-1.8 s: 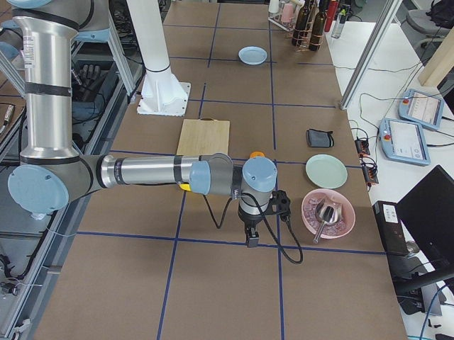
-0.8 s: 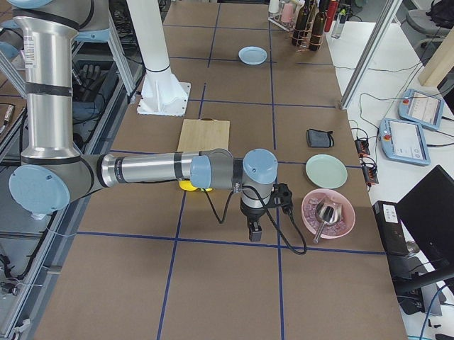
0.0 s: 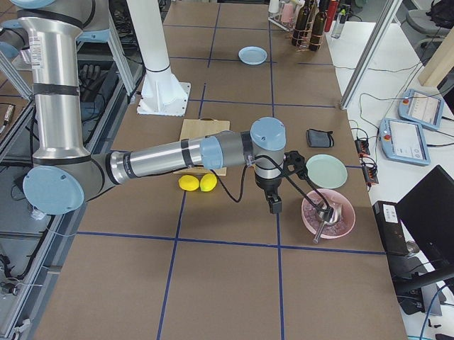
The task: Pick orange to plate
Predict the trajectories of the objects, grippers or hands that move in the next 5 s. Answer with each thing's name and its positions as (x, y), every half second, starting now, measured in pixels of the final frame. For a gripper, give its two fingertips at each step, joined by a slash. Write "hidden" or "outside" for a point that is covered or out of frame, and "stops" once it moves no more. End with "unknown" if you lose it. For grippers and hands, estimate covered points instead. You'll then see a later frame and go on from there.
light blue plate: (253, 55) (253, 55) (253, 55) (253, 55) (253, 55) (253, 55) (253, 55) (254, 58) (257, 62) (259, 68) (257, 83)
robot's left gripper: outside outside (263, 8)/(257, 13) (256, 24)/(255, 28) (250, 38)/(251, 42) (248, 45)/(248, 49) (248, 48)/(249, 52) (249, 50)/(249, 52) (249, 50)/(249, 51) (259, 62)/(259, 62) (254, 88)/(254, 88)

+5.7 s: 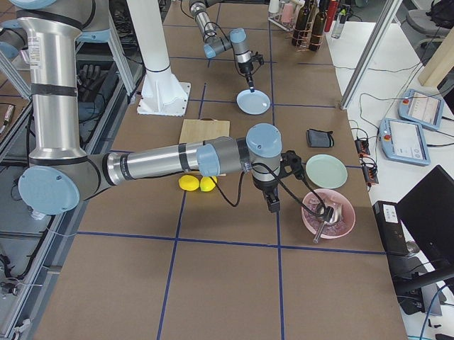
robot's left gripper: (251, 93)/(251, 93) (254, 78)/(254, 83) (263, 40)/(259, 47) outside/(263, 7) outside outside stops
robot's right gripper: (262, 185)/(272, 208) (262, 184)/(272, 207) (263, 181)/(273, 204) (263, 173)/(274, 194) (262, 172)/(273, 193) (262, 166)/(272, 186) (263, 153)/(272, 170) (261, 147)/(267, 162) (254, 146)/(260, 160) (254, 149)/(260, 162) (255, 152)/(261, 165)

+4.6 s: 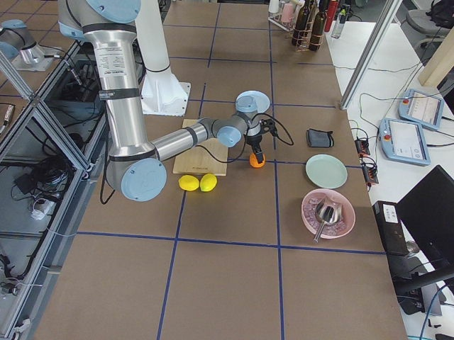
orange fruit: (257, 159) (257, 159) (258, 156) (263, 128) (263, 112) (260, 105) (258, 100) stops
robot's right gripper: (254, 149)/(260, 162) (256, 153)/(261, 165) (257, 153)/(262, 164) (264, 123)/(267, 133) (266, 94)/(268, 102) (259, 95)/(260, 102) (257, 96)/(258, 104) (267, 87)/(269, 96) (285, 103)/(294, 115) (288, 153)/(301, 169) (256, 205)/(264, 228)

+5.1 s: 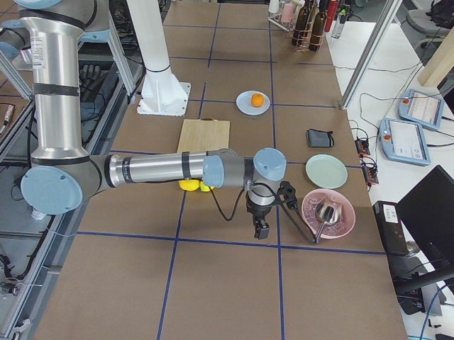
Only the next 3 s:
robot's right gripper: (251, 212)/(258, 235) (242, 220)/(246, 245) (241, 219)/(245, 244) stops

